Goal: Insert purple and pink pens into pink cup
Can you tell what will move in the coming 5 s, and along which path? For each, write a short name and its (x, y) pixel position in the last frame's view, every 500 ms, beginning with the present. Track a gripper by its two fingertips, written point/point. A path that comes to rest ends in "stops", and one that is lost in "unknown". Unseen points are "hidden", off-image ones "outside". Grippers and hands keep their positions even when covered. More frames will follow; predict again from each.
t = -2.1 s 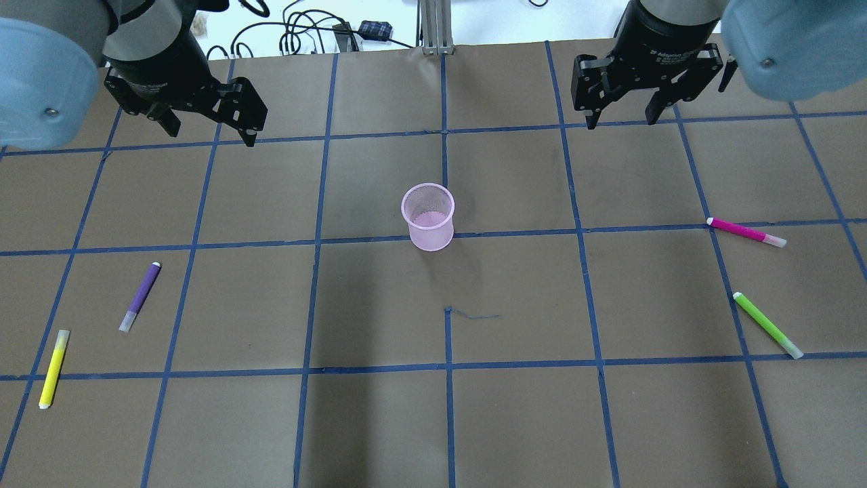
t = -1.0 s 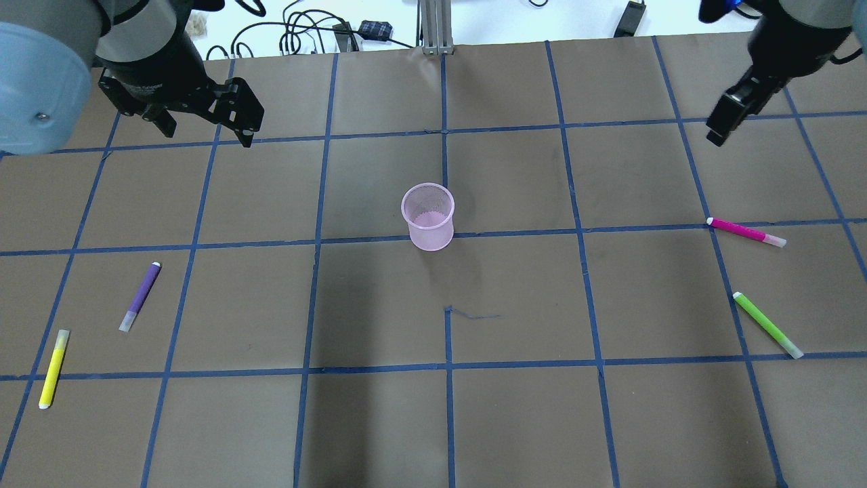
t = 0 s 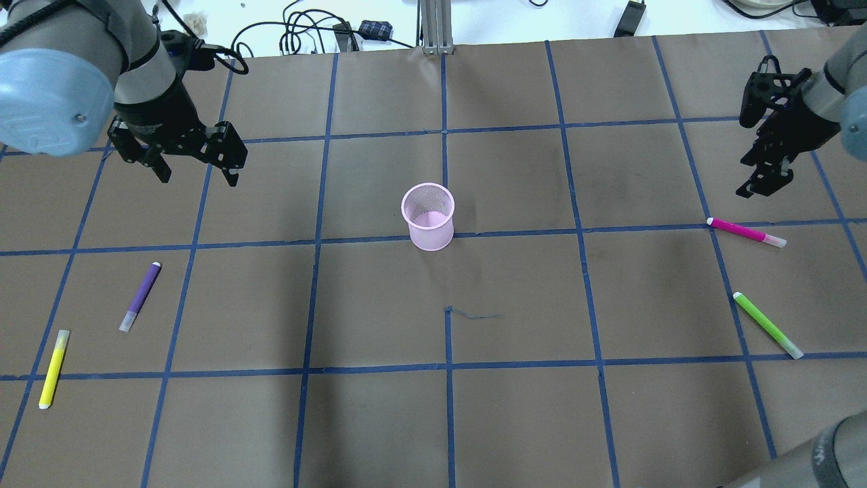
pink pen: (746, 232) (746, 232) (746, 232) (746, 232) (751, 226) (738, 198) (672, 157) (563, 149) (450, 144) (414, 159) (411, 183)
purple pen: (140, 297) (140, 297) (140, 297) (140, 297) (140, 297) (140, 297) (140, 297) (135, 290) (130, 283) (133, 270) (139, 256)
robot's left gripper: (150, 207)/(206, 207) (117, 262)/(163, 270) (112, 262)/(152, 278) (124, 262)/(163, 276) (132, 267)/(165, 277) (139, 270)/(166, 279) (144, 273)/(163, 279) (148, 274)/(155, 277) (142, 265)/(150, 267) (138, 248)/(146, 251) (152, 225)/(160, 228)
robot's right gripper: (734, 206)/(735, 178) (728, 232)/(729, 206) (723, 236)/(725, 211) (722, 231)/(723, 217) (725, 226)/(725, 218) (712, 200)/(712, 192) (618, 142)/(619, 133) (467, 94)/(470, 85) (397, 109)/(399, 100) (392, 169)/(394, 160) (391, 177)/(393, 167)

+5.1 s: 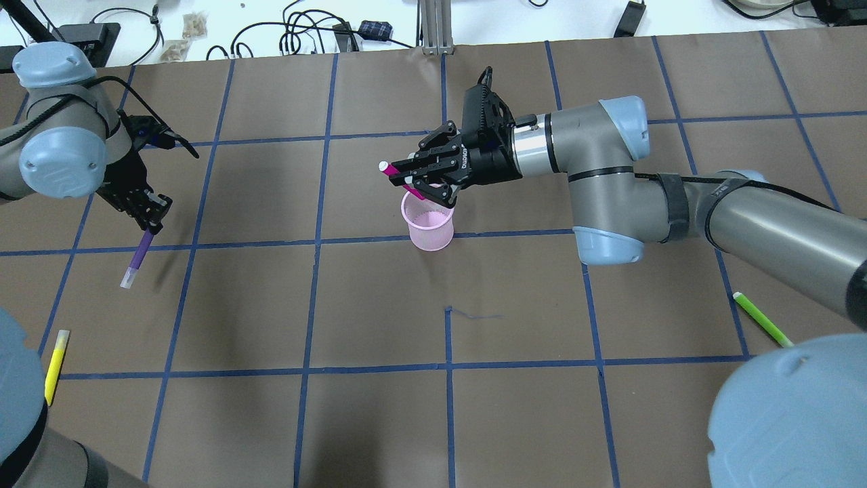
pink pen: (410, 188) (420, 208) (428, 226) (427, 221) (426, 216) (425, 213) stops
purple pen: (141, 252) (151, 244) (166, 233) (241, 189) (316, 145) (377, 122) (407, 147) (425, 169) (425, 183) (425, 198) (424, 212)
robot's left gripper: (154, 223)/(161, 226) (164, 216)/(172, 218) (169, 210)/(177, 213) (224, 170)/(232, 172) (322, 104)/(331, 106) (375, 91)/(385, 93) (412, 120)/(421, 121) (420, 148)/(429, 149) (423, 163)/(431, 164) (421, 169)/(430, 171) (399, 167)/(432, 175)
robot's right gripper: (391, 174)/(392, 165) (390, 170)/(391, 160) (398, 164)/(410, 128) (416, 109)/(447, 80) (487, 93)/(533, 68) (563, 109)/(631, 97) (596, 112)/(674, 110) (588, 138)/(664, 139) (592, 149)/(670, 150) (590, 134)/(667, 136) (591, 131)/(668, 133)

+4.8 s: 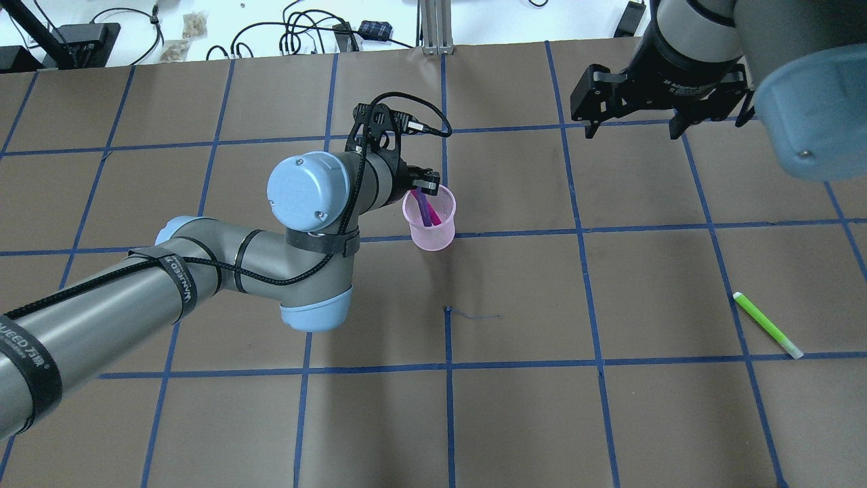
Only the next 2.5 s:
robot's left gripper: (407, 168)/(429, 173) (387, 163)/(436, 175) (359, 132)/(413, 143) (250, 134)/(315, 141) (176, 136)/(247, 133) (163, 129)/(234, 131)

